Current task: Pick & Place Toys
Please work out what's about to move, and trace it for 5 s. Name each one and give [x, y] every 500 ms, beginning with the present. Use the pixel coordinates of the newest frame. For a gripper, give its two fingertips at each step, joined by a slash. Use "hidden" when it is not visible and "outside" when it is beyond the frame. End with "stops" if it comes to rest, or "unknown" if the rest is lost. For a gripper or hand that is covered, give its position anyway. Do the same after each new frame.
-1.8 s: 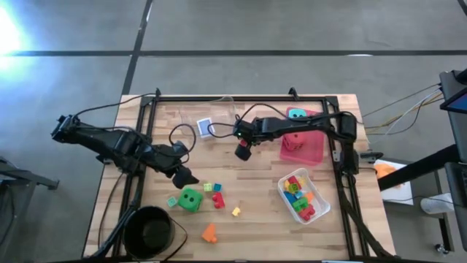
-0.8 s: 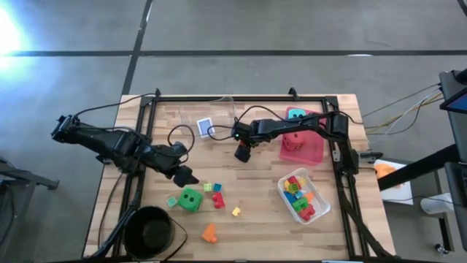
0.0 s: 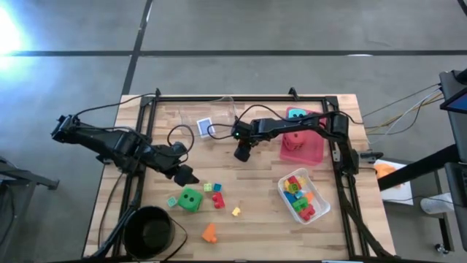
robot's right gripper: [241, 147]/[244, 142] [247, 152]/[249, 147] [271, 164]/[274, 159] [292, 183]/[296, 178] [306, 195]/[310, 190] [307, 199]/[311, 196] [305, 196]/[309, 192] [300, 196]/[304, 192] [300, 196]/[304, 192] [297, 199]/[308, 190] [298, 199]/[310, 189]

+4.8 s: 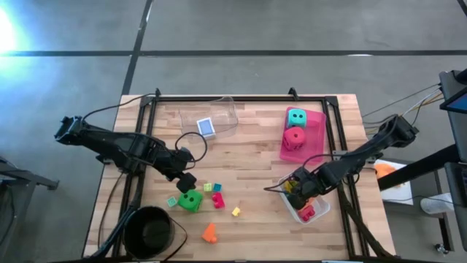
lime green block: [208, 187] [208, 187] [208, 187] [208, 187] [208, 187] hidden hidden hidden hidden [229, 175] [238, 167]
robot's left gripper: [184, 178]/[195, 188] [187, 179]/[198, 190] [204, 178]/[208, 195] [205, 178]/[208, 195] [207, 179]/[210, 196] [210, 181]/[211, 191] [208, 183]/[209, 192] [206, 186]/[207, 192] [209, 184]/[211, 190] [233, 178]/[235, 182] [243, 168]/[241, 170]
robot's right gripper: [297, 200]/[309, 190] [298, 198]/[310, 186] [288, 194]/[299, 181] [288, 197]/[298, 183] [288, 197]/[299, 183] [288, 197]/[299, 183] [288, 197]/[299, 183] [288, 198]/[298, 184] [283, 194]/[291, 177] [263, 194]/[268, 170] [243, 186]/[252, 161]

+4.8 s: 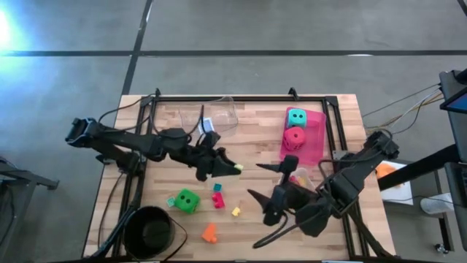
lime green block: [239, 167] [238, 167] [238, 168] [237, 169] [242, 181] [262, 192] [290, 200] hidden hidden hidden hidden
robot's left gripper: [242, 171]/[241, 173] [243, 168]/[240, 170] [242, 168]/[239, 170] [242, 168]/[240, 169] [244, 169]/[234, 178] [233, 179]/[231, 193] [214, 176]/[219, 190] stops
robot's right gripper: [249, 189]/[257, 165] [236, 185]/[245, 159] [233, 176]/[238, 159] [234, 170]/[237, 161] [234, 181]/[236, 172] [264, 212]/[261, 203] [295, 206]/[295, 198] [303, 190]/[307, 185] [303, 192]/[307, 189] [300, 185]/[305, 182] [298, 183]/[303, 181]

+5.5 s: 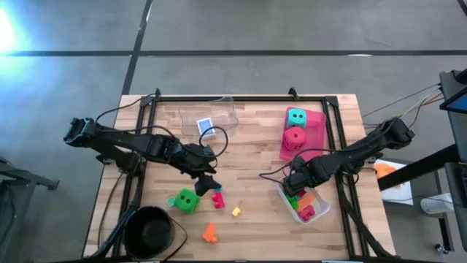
long red block: [218, 199] [218, 199] [218, 199] [218, 199] [218, 199] [218, 199] [218, 202] [218, 205] [217, 207] [237, 192] [266, 180]
robot's left gripper: [216, 173]/[221, 187] [216, 173]/[220, 187] [216, 173]/[220, 187] [213, 174]/[219, 187] [209, 190]/[223, 198] [209, 195]/[223, 201] [212, 199]/[227, 203] [214, 203]/[222, 205] [214, 203]/[221, 205] [225, 190]/[231, 191] [236, 166]/[238, 166]
robot's right gripper: [298, 184]/[302, 181] [293, 186]/[305, 179] [291, 188]/[303, 180] [291, 191]/[303, 181] [296, 185]/[308, 174] [296, 184]/[306, 171] [296, 184]/[305, 169] [295, 183]/[303, 167] [294, 181]/[302, 166] [284, 188]/[291, 172] [278, 188]/[282, 175]

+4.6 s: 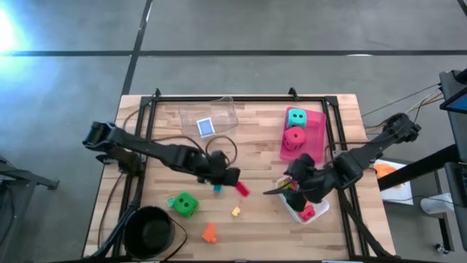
long red block: [242, 188] [267, 180] [269, 178] hidden hidden [269, 178] [269, 178] [269, 178] [269, 178] [269, 178] [273, 177]
robot's left gripper: [231, 183]/[235, 184] [235, 166]/[237, 166] [223, 173]/[224, 174] [211, 181]/[212, 182] [194, 189]/[194, 191] [196, 188]/[195, 191] [198, 178]/[194, 197] [198, 177]/[194, 198] [198, 176]/[195, 197] [198, 170]/[198, 189] [194, 168]/[196, 186]
robot's right gripper: [279, 190]/[285, 175] [278, 188]/[282, 174] [269, 178]/[278, 168] [263, 177]/[275, 168] [262, 180]/[273, 169] [264, 181]/[275, 170] [264, 182]/[274, 171] [260, 185]/[270, 175] [264, 184]/[270, 177] stops

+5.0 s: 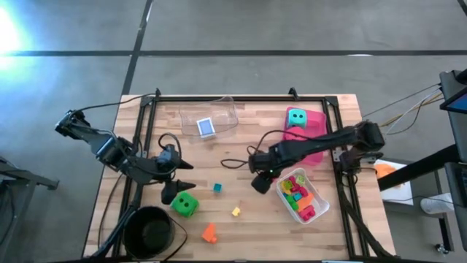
long red block: [273, 177] [288, 183] hidden hidden hidden hidden hidden hidden hidden hidden [300, 205]
robot's left gripper: [194, 168]/[196, 186] [193, 166]/[195, 184] [193, 164]/[196, 182] [194, 163]/[197, 179] [194, 162]/[197, 179] [193, 162]/[197, 178] [193, 162]/[197, 178] [195, 162]/[200, 178] [202, 172]/[213, 183] [208, 181]/[221, 190] [213, 184]/[225, 192]
robot's right gripper: [264, 180]/[267, 176] [277, 183]/[281, 178] [298, 193]/[303, 189] [302, 197]/[306, 194] [300, 201]/[304, 197] [300, 200]/[304, 197] [299, 203]/[307, 196] [298, 204]/[311, 192] [295, 200]/[307, 186] [291, 188]/[304, 175] [293, 186]/[305, 173]

